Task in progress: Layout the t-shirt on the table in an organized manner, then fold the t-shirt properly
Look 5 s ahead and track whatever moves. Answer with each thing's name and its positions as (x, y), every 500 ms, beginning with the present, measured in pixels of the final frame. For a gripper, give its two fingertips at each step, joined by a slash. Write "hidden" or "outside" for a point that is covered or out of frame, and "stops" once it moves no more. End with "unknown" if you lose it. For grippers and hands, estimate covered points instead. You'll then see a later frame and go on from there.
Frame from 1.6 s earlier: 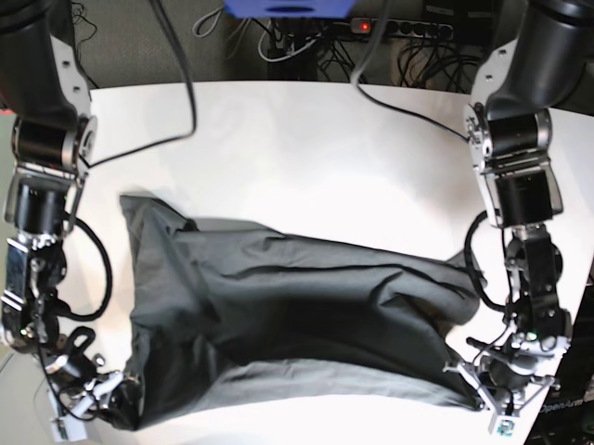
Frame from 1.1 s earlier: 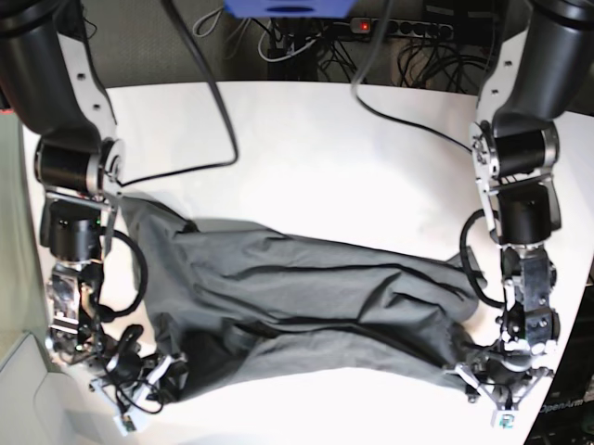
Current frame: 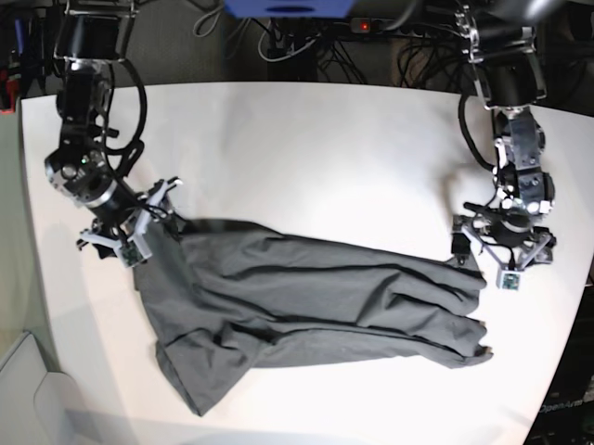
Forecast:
grey t-shirt: (291, 301) (291, 301) (291, 301) (292, 298) (294, 298) (296, 299) (300, 295) (304, 287) (304, 279) (304, 271) (304, 267)
robot's left gripper: (512, 271)/(461, 265) (489, 267)/(440, 266) (456, 265)/(445, 265) (462, 265)/(460, 265) (511, 278)/(509, 278) (517, 263)/(515, 263) (535, 250)/(533, 250) (534, 257)/(532, 257) (533, 249)/(531, 249) stops
robot's right gripper: (178, 244)/(149, 261) (170, 224)/(140, 242) (162, 225)/(132, 242) (144, 220)/(112, 232) (156, 208)/(127, 217) (155, 217)/(149, 219) (99, 233)/(94, 235) (139, 247)/(135, 249) (147, 238)/(115, 258) (154, 188)/(120, 203) (170, 180)/(138, 192)

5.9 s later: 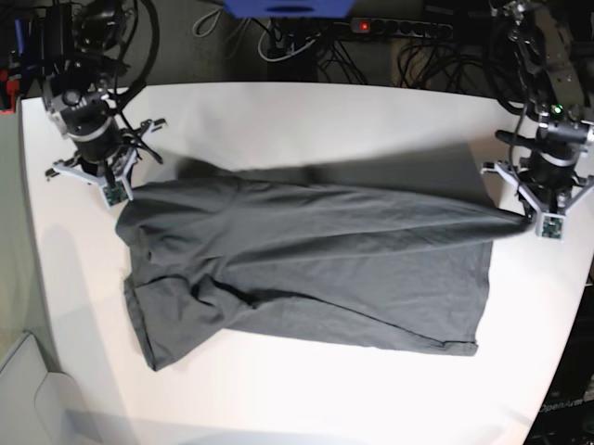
grey t-shirt: (304, 262) (304, 240) (302, 217) (301, 201) (304, 195) (311, 189) stops
robot's left gripper: (529, 216)/(528, 216) (518, 172)/(516, 172) (507, 138)/(505, 137) (509, 135)/(507, 134) (506, 106)/(504, 104) (521, 75)/(519, 74) (523, 80)/(506, 69) (548, 111)/(525, 100) (556, 173)/(531, 166) stops
robot's right gripper: (127, 184)/(125, 185) (132, 105)/(131, 106) (95, 72)/(94, 73) (154, 36)/(153, 37) (138, 36)/(134, 39) (130, 87)/(116, 95) (145, 147)/(130, 154) (149, 171)/(135, 179) (158, 229)/(135, 241) (170, 242)/(142, 257) (172, 243)/(145, 257)

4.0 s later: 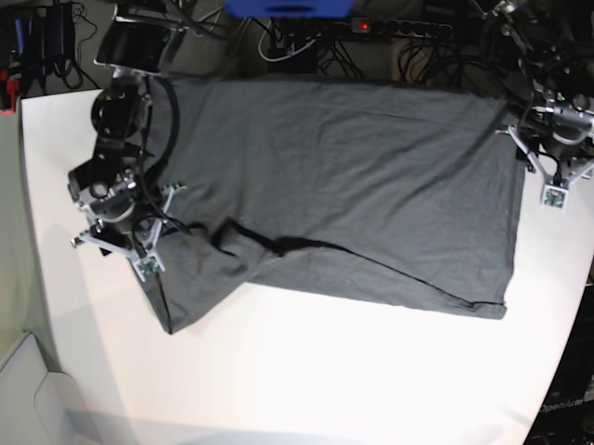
grey t-shirt: (314, 191) (314, 191) (314, 191) (315, 192) (316, 192) (316, 193) (315, 198) (309, 204) (305, 206) stops
robot's right gripper: (158, 229)/(135, 241) (170, 242)/(142, 257) (172, 243)/(145, 257) (190, 241)/(185, 244) (188, 302)/(183, 305) (187, 316)/(183, 319) (236, 370)/(232, 373) (211, 436)/(207, 438) (175, 442)/(170, 443) (182, 420)/(169, 422) (323, 313)/(317, 318)

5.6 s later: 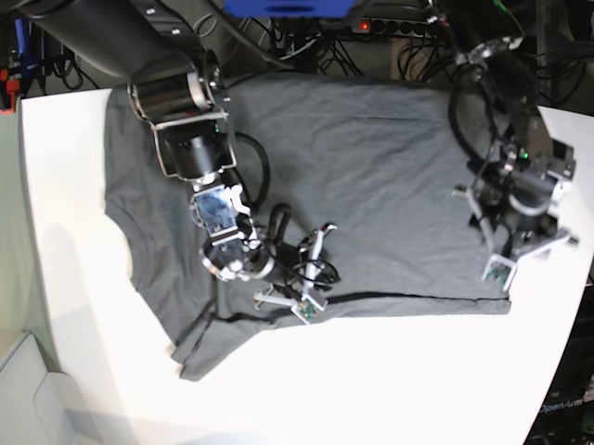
robot's left gripper: (508, 258)/(483, 246) (457, 236)/(437, 222) (438, 259)/(418, 246) (522, 235)/(496, 225) (550, 143)/(496, 123) (557, 117)/(505, 100) (537, 109)/(488, 91) (519, 99)/(477, 86) (504, 97)/(496, 94) (516, 121)/(515, 120) (519, 123)/(517, 122)
robot's right gripper: (335, 277)/(330, 282) (319, 246)/(313, 251) (315, 228)/(309, 234) (225, 268)/(211, 277) (171, 179)/(144, 196) (122, 150)/(93, 163) (132, 127)/(103, 139) (130, 128)/(102, 140) (129, 129)/(104, 140) (117, 150)/(113, 151) (127, 136)/(103, 146)

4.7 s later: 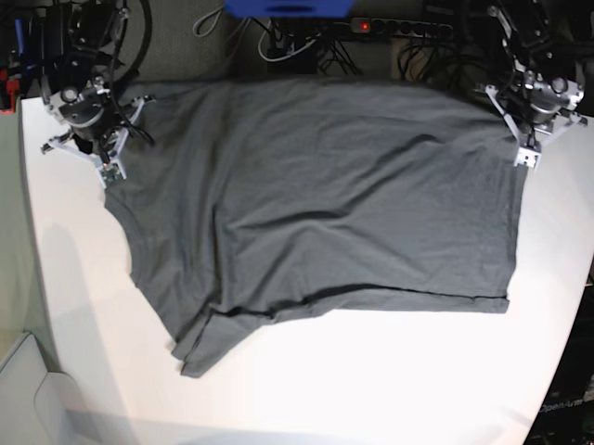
grey t-shirt: (304, 204) (304, 205) (304, 206) (302, 223) (293, 308) (278, 405) (262, 417) (272, 345) (280, 299) (282, 285) (281, 275)
robot's left gripper: (519, 122)/(517, 122) (519, 123)/(517, 122) (519, 122)/(517, 122) (529, 146)/(527, 145) (541, 337)/(539, 336) outside outside (492, 343)/(490, 343) (514, 263)/(513, 262) (506, 206)/(499, 202) (532, 217)/(496, 199)
robot's right gripper: (117, 148)/(113, 150) (128, 132)/(101, 143) (149, 136)/(132, 145) (115, 177)/(113, 178) (38, 345)/(36, 346) outside outside (67, 326)/(65, 327) (83, 273)/(81, 274) (101, 216)/(98, 218) (75, 201)/(53, 214)

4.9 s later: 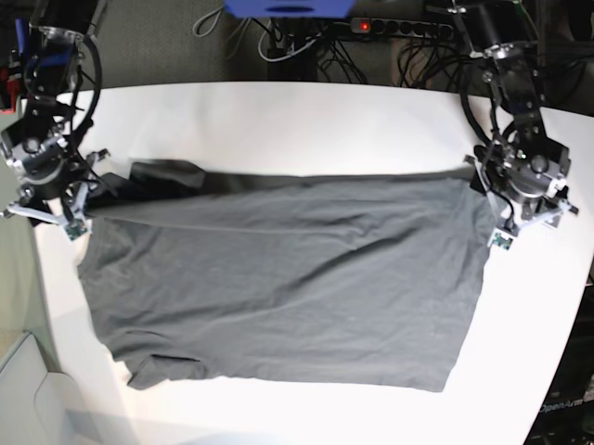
grey t-shirt: (281, 275) (281, 274) (281, 273) (281, 273) (281, 273) (283, 269) (286, 265) (287, 264) stops
robot's left gripper: (528, 210)/(493, 193) (532, 195)/(497, 177) (561, 172)/(526, 156) (509, 179)/(474, 171) (500, 173)/(469, 168) (487, 173)/(485, 173) (512, 186)/(510, 185) (511, 184)/(509, 184) (511, 184)/(510, 184) (511, 184)/(509, 183) (517, 190)/(515, 190)
robot's right gripper: (82, 207)/(61, 219) (83, 179)/(54, 195) (100, 155)/(68, 169) (107, 153)/(76, 167) (108, 148)/(77, 162) (147, 136)/(116, 154) (166, 141)/(135, 159) (177, 142)/(145, 159) (184, 141)/(153, 158) (194, 149)/(166, 163) (166, 148)/(165, 149)

